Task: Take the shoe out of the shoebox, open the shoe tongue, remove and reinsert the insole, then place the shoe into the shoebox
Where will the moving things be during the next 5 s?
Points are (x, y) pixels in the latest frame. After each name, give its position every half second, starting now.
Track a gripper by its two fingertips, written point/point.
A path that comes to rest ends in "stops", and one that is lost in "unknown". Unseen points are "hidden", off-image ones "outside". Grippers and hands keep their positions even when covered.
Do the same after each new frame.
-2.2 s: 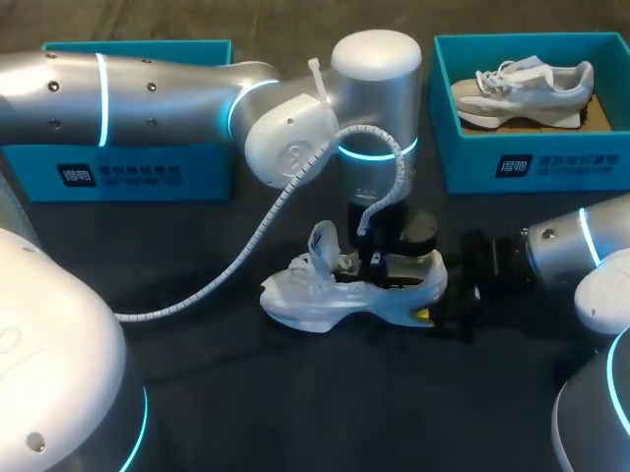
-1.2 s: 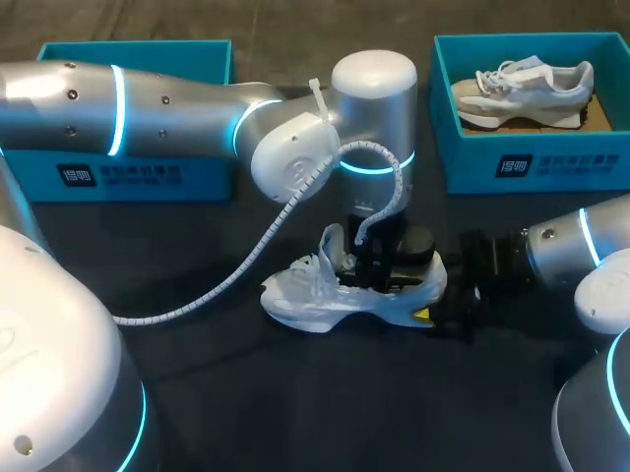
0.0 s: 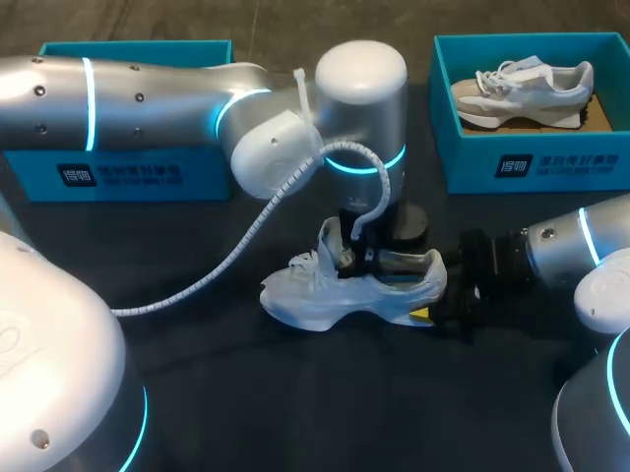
blue and black insole: (358, 285) (358, 277) (361, 271) (369, 268) (372, 269) (373, 269) (374, 269) (376, 267) (379, 265) (400, 245) (411, 214)
robot's left gripper: (368, 276)/(368, 277) (366, 265)/(366, 266) (370, 254)/(369, 255) (383, 256)/(383, 257) (389, 253)/(389, 264) (396, 254)/(392, 273) (395, 258)/(392, 278) (402, 264)/(400, 279) (406, 259)/(406, 262) (423, 237)/(423, 240) (433, 209)/(432, 212)

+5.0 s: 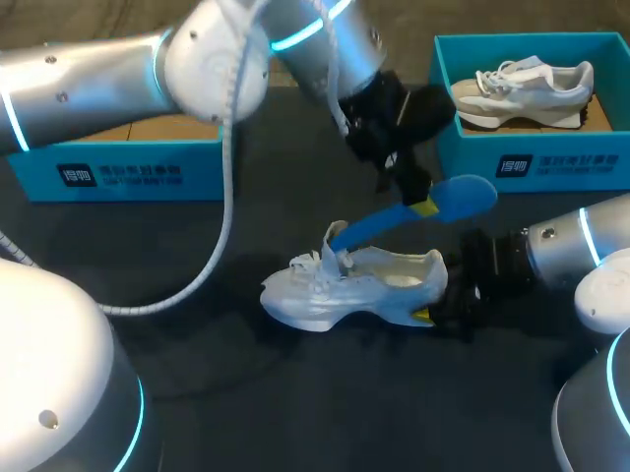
blue and black insole: (411, 214) (411, 202) (411, 189) (421, 179) (429, 175) (437, 179) (437, 182) (454, 150) (448, 141) (420, 161) (401, 182)
robot's left gripper: (433, 209)/(432, 212) (435, 185)/(434, 187) (437, 176)/(435, 177) (449, 167)/(448, 168) (462, 145)/(462, 145) (470, 148)/(471, 149) (465, 151)/(466, 152) (478, 107)/(479, 107) (472, 82)/(474, 81) (428, 111)/(429, 110) (408, 136)/(409, 136)

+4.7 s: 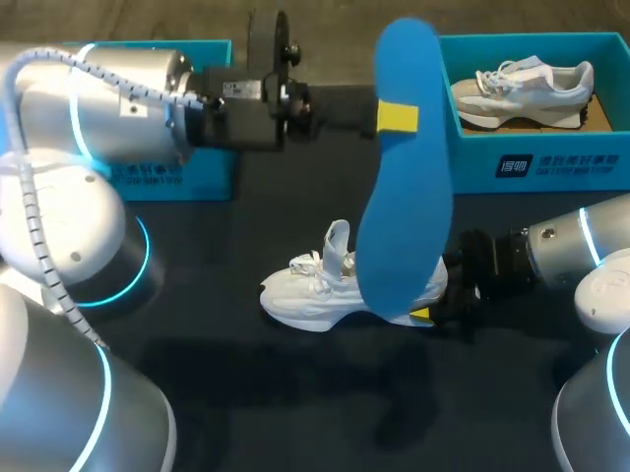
blue and black insole: (406, 174) (398, 188) stops
robot's left gripper: (416, 120)/(417, 120) (406, 138)/(406, 137) stops
robot's right gripper: (413, 315)/(414, 279) (413, 315)/(414, 279) (413, 315)/(414, 279) (414, 318)/(414, 277) (431, 309)/(433, 268) (442, 292)/(445, 250) (451, 281)/(453, 238) (454, 277)/(453, 233) (445, 277)/(445, 232) stops

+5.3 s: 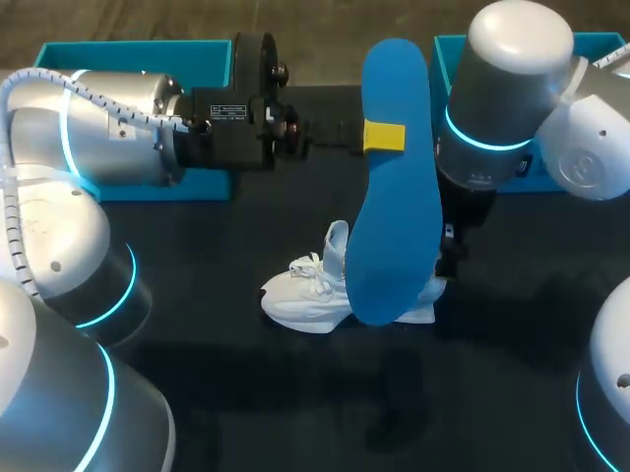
white sneaker: (354, 290) (354, 290) (354, 290) (354, 290) (355, 290) (355, 288) (350, 263) (356, 252) (359, 252) (370, 246) (365, 254)
robot's right gripper: (441, 276)/(441, 231) (439, 271)/(440, 226) (420, 254)/(421, 211) (398, 268)/(399, 227) (384, 273)/(386, 243) (382, 265)/(382, 262) (383, 260)/(384, 258) (387, 261)/(388, 260) (391, 261)/(392, 260) (395, 261)/(397, 261) (387, 274)/(389, 274)

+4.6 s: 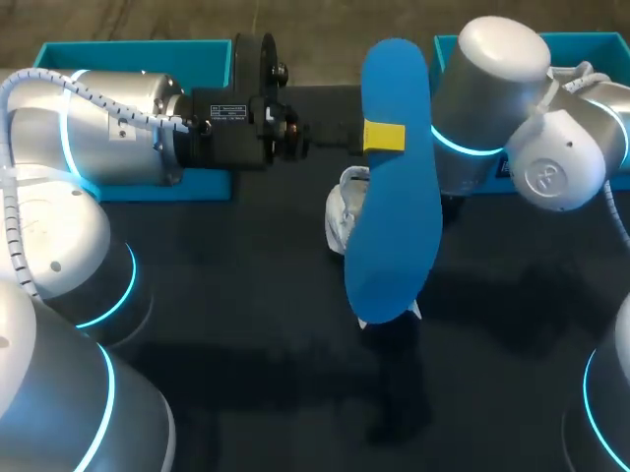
white sneaker: (373, 245) (363, 257) (354, 264) (345, 268) (342, 282) stops
robot's right gripper: (397, 263)/(398, 263) (386, 279)/(387, 279) (378, 292)/(380, 292) (369, 293)/(370, 293) (354, 295)/(366, 296) (334, 267)/(378, 277) (347, 270)/(390, 282) (355, 237)/(390, 249) (398, 195)/(421, 210) (435, 187)/(449, 203) (466, 145)/(470, 181)

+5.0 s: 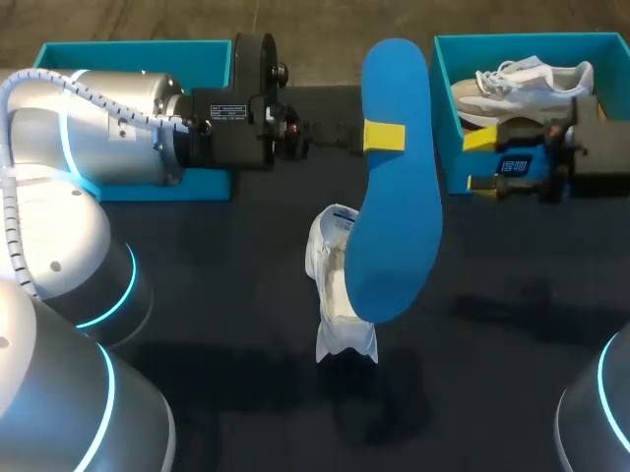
blue and black insole: (396, 187) (396, 187) (394, 178) (389, 159) (382, 146) (379, 143) (384, 139) (394, 131) (411, 135) (432, 145) (437, 148)
robot's left gripper: (404, 137)/(405, 137) (404, 137)/(405, 137) (404, 137)/(405, 137) (393, 130)/(394, 132) (382, 135)/(382, 137) (378, 141)/(378, 145) (383, 135)/(383, 139) (388, 134)/(387, 137) (411, 150)/(410, 152) (432, 163)/(431, 165) (440, 166)/(439, 167)
robot's right gripper: (466, 145)/(470, 181) (481, 120)/(478, 160) (476, 117)/(473, 158) (476, 117)/(473, 158) (476, 117)/(473, 158) (476, 117)/(473, 157) (476, 117)/(473, 157) (476, 117)/(473, 157) (476, 111)/(473, 152) (457, 103)/(456, 145) (450, 118)/(449, 132)

